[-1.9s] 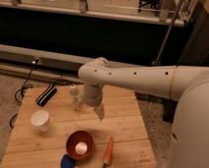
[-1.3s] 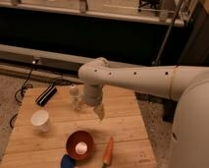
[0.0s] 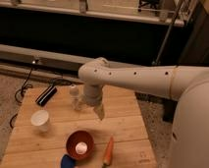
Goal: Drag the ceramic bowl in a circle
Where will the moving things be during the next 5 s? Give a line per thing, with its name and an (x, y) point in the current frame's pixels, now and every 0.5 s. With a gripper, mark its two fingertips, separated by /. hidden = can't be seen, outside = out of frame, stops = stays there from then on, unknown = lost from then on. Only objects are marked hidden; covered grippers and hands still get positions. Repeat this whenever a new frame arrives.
red ceramic bowl: (80, 145) (80, 145) (80, 145) (80, 145) (79, 140) (78, 132) (69, 123) (69, 116) (87, 111) (95, 124) (83, 130)
clear plastic bottle: (76, 98) (76, 98) (76, 98) (76, 98) (76, 98) (76, 98) hidden hidden (77, 94) stops
robot's right gripper: (99, 118)/(76, 108) (99, 119)/(76, 109) (102, 136)/(76, 131) (100, 148)/(76, 145) (93, 147)/(84, 145) (88, 135)/(87, 135) (79, 122)/(77, 122) (77, 119)/(76, 118) (96, 113)/(94, 112) (106, 126)/(105, 125) (89, 144)/(88, 144)

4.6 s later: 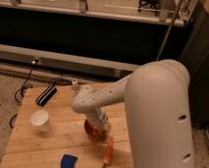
red ceramic bowl: (96, 127) (80, 131) (64, 135) (75, 130) (87, 124) (98, 119) (78, 135) (62, 143) (61, 122) (68, 126) (78, 136)
blue sponge: (69, 162) (68, 163) (68, 163) (68, 163) (68, 163) (68, 163) (66, 165) (64, 166) stops
robot's right gripper: (105, 130)/(104, 130) (85, 145)/(83, 146) (75, 137)/(73, 137) (75, 120)/(74, 120) (96, 113)/(95, 113) (107, 121)/(106, 121) (96, 146)/(95, 146) (72, 143)/(71, 143) (70, 120)/(69, 120) (86, 116)/(85, 116) (103, 121)/(102, 121)

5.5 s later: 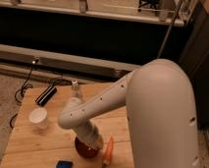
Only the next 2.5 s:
red ceramic bowl: (88, 145) (80, 135) (73, 125) (70, 116) (86, 111) (95, 116)
robot's right gripper: (100, 146)/(98, 146) (78, 144)/(77, 144) (70, 131)/(69, 131) (80, 115)/(79, 115) (94, 114)/(93, 114) (105, 122)/(103, 121)

